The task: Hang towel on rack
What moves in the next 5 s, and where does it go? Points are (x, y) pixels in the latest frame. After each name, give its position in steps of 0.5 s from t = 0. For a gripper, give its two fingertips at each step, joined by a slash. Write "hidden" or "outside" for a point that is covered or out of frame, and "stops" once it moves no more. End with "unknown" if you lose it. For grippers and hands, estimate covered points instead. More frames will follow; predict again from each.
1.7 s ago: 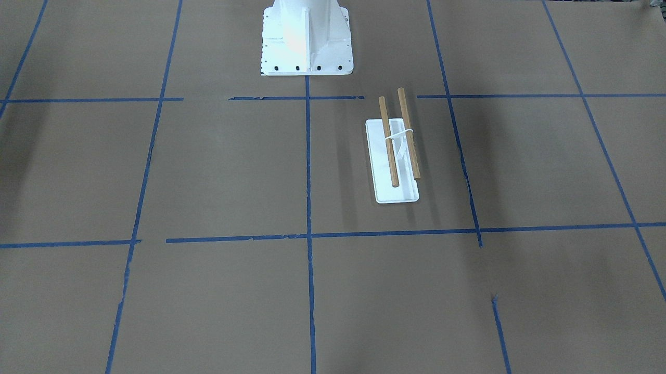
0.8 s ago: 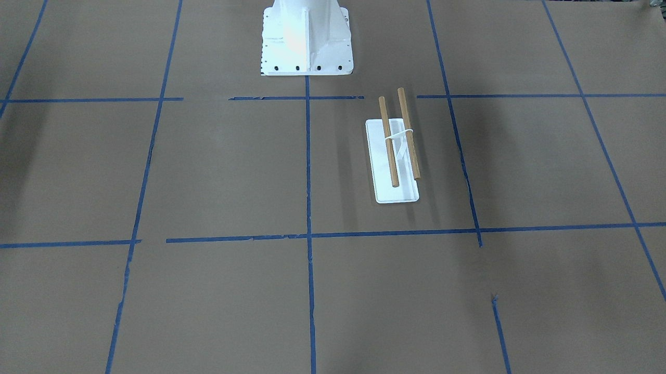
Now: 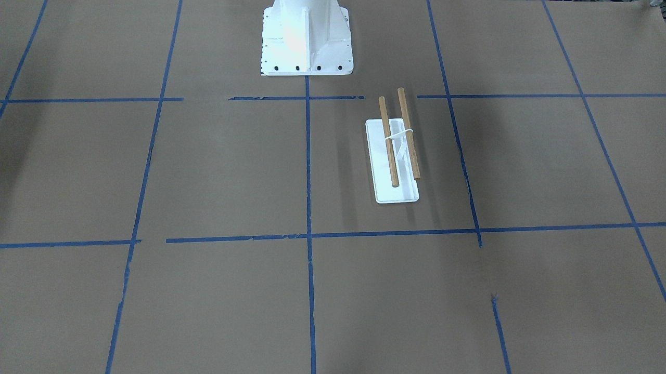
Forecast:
purple towel: hidden hidden hidden hidden hidden hidden hidden hidden (22, 183) (66, 188) (111, 193)
robot's left gripper: outside outside outside outside outside outside outside outside/(658, 160) (586, 177)/(548, 162) (471, 166)/(442, 152) (403, 150)/(378, 148)
robot's right gripper: outside outside outside outside outside outside outside outside outside (29, 182)/(28, 182) (86, 174)/(85, 174)

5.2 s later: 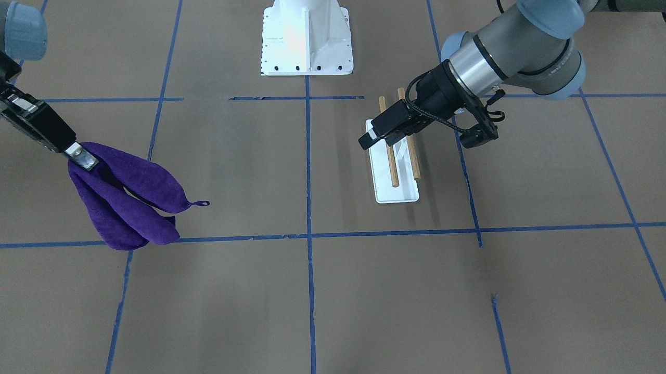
purple towel: (127, 195) (148, 181) (170, 166) (200, 155) (238, 146) (261, 139) (269, 132) stops
robot's left gripper: (386, 143)/(362, 145) (338, 129)/(315, 135) (303, 116)/(277, 124) (315, 123)/(292, 134) (322, 127)/(300, 139) (317, 123)/(297, 138) (313, 120)/(294, 135) (307, 117)/(288, 131) (300, 114)/(281, 127) (292, 114)/(276, 125) (287, 118)/(278, 124)
robot's right gripper: (96, 166)/(96, 166) (105, 144)/(105, 144) (124, 129)/(124, 130) (195, 117)/(195, 118) (232, 110)/(231, 111) (253, 102)/(252, 103) (258, 97)/(257, 98) (259, 95)/(259, 96) stops

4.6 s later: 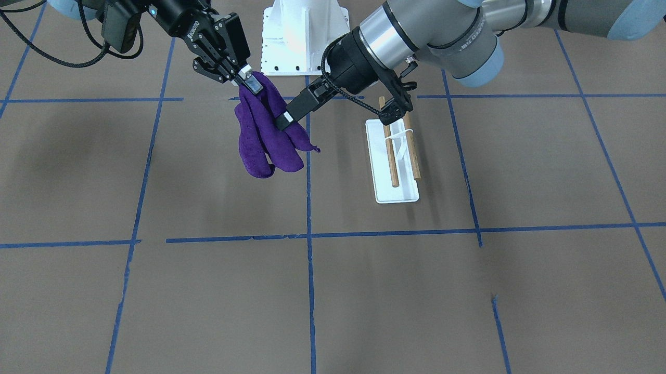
purple towel: (268, 128) (273, 130) (277, 132) (282, 132) (295, 130) (308, 127) (332, 133) (357, 140) (372, 139) (387, 139) (403, 136)
robot's left gripper: (290, 116)/(277, 125) (286, 119)/(279, 123) (282, 120)/(282, 120) (283, 119)/(282, 119) (284, 118)/(284, 119) (308, 112)/(307, 112) (339, 114)/(338, 114) (361, 126)/(360, 127) (379, 125)/(378, 126) (406, 122)/(405, 122) (438, 119)/(437, 119)
robot's right gripper: (260, 93)/(259, 94) (259, 91)/(258, 92) (261, 90)/(258, 93) (267, 73)/(246, 96) (249, 69)/(226, 95) (189, 90)/(168, 111) (149, 125)/(125, 139) (119, 152)/(87, 160) (113, 160)/(81, 166) (109, 163)/(74, 169) (102, 166)/(67, 171)

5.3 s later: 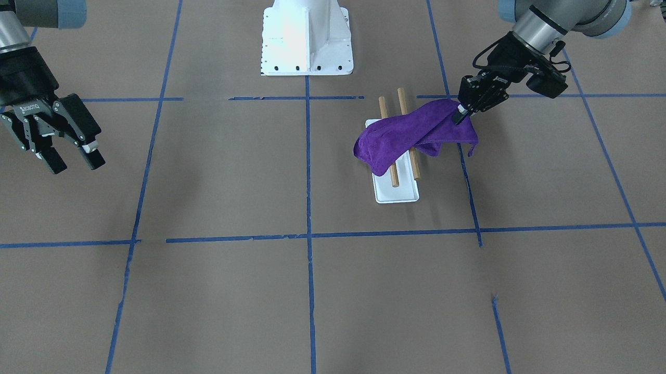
purple towel: (413, 134) (419, 136) (406, 141) (394, 145) stops
robot's left gripper: (454, 123)/(453, 122) (465, 129)/(464, 129) (473, 132)/(460, 129) (499, 132)/(471, 126) (568, 143)/(533, 137) (659, 155)/(611, 151) outside/(645, 150) outside/(656, 141) outside outside outside
robot's right gripper: (99, 168)/(63, 172) (98, 168)/(61, 173) (97, 169)/(61, 173) (71, 179)/(25, 181) (3, 189)/outside outside outside outside outside outside outside

